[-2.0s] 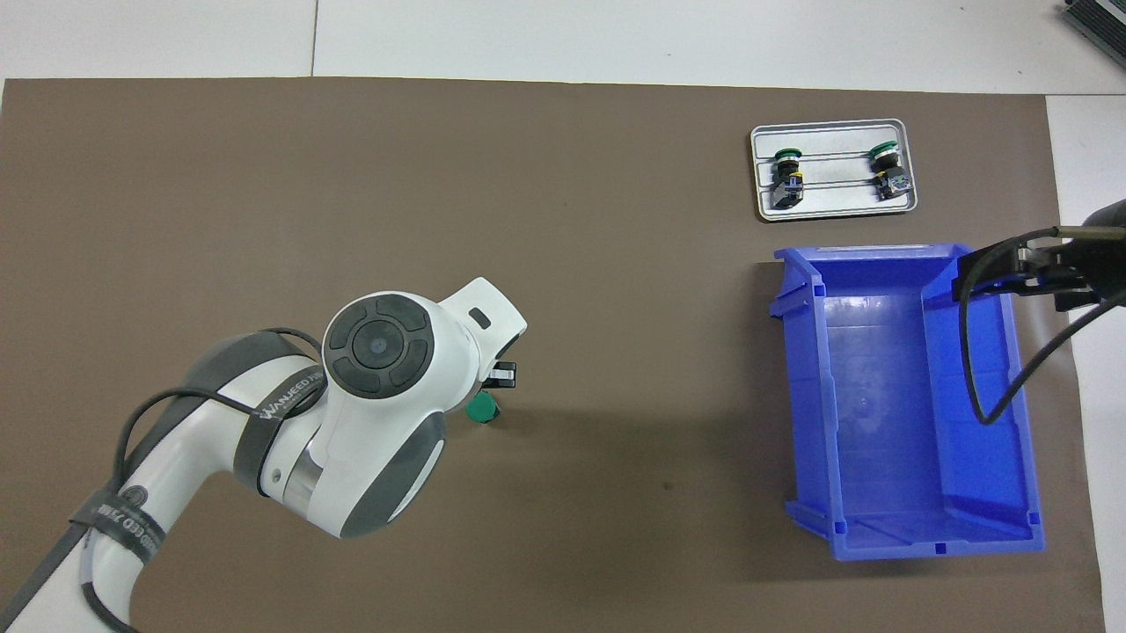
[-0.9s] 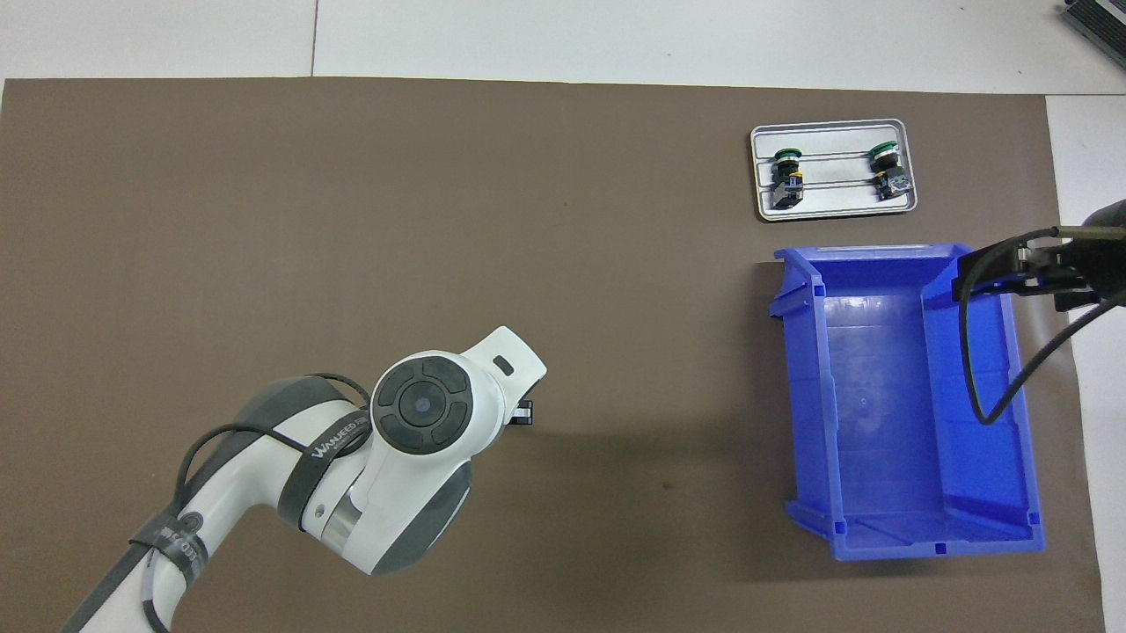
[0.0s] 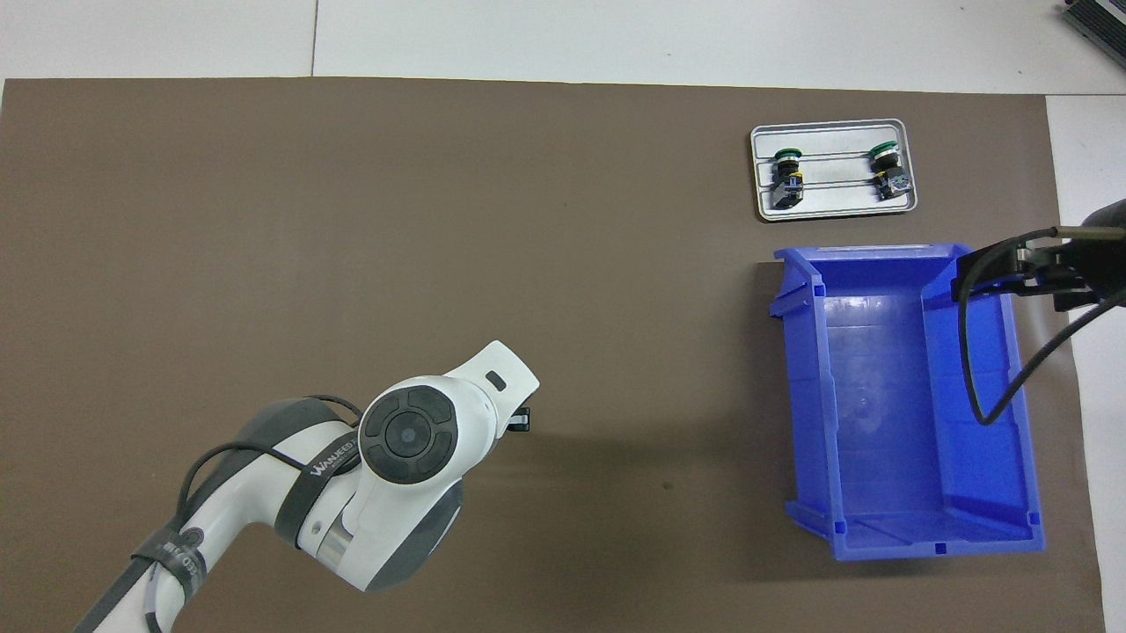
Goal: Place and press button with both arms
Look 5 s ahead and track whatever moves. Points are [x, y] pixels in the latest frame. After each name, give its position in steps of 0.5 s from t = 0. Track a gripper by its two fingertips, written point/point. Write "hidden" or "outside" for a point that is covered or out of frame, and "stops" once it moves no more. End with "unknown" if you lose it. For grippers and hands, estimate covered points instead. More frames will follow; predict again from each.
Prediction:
robot's left gripper: [488, 413]/[488, 413] [481, 399]/[480, 399] [336, 334]/[335, 334] [170, 344]/[169, 344] [179, 345]/[150, 343] [202, 340]/[109, 339] [201, 291]/[108, 295] [191, 292]/[97, 295] [195, 306]/[102, 309] stops
robot's right gripper: [1056, 300]/[959, 292] [1049, 299]/[952, 292] [981, 299]/[889, 288] [844, 338]/[760, 310] [684, 370]/[616, 331] [591, 392]/[535, 349] [549, 402]/[499, 357] [509, 418]/[464, 377] [508, 421]/[467, 384] [500, 420]/[469, 392] [495, 401]/[474, 381]

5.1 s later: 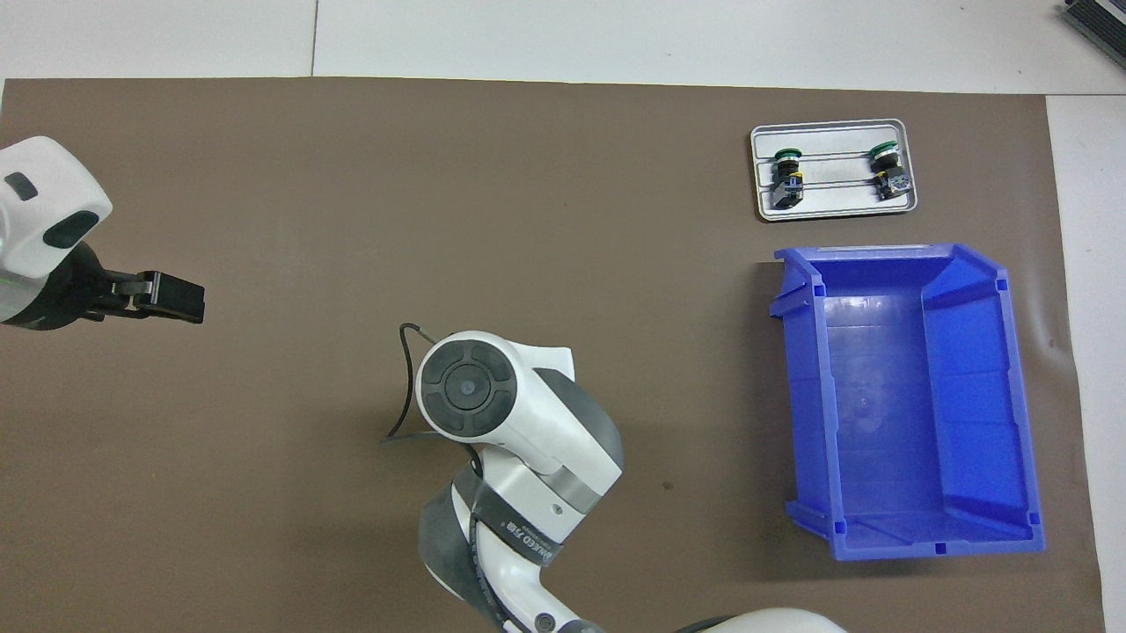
green push button: hidden hidden [742, 318] [863, 293] hidden hidden hidden [859, 309] stops
robot's right gripper: [507, 389]/[485, 369] [606, 353]/[578, 336] [753, 317]/[718, 309] [890, 285]/[854, 287] [927, 263]/[896, 270] [900, 281]/[874, 289] [888, 297]/[862, 305] [886, 301]/[852, 309] [926, 289]/[862, 287] [948, 296]/[870, 280] [1017, 276]/[923, 257]

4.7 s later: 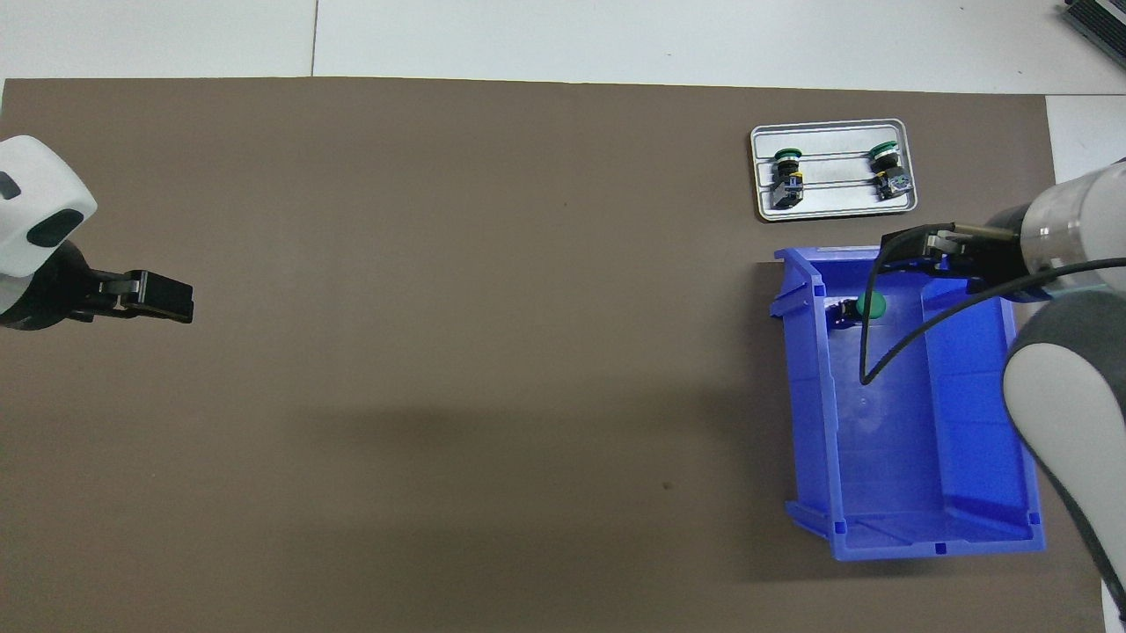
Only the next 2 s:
robot's right gripper: [971, 283]/[887, 265] [1030, 281]/[934, 261] [1032, 288]/[935, 272] [1032, 291]/[936, 278] [1036, 293]/[939, 281]

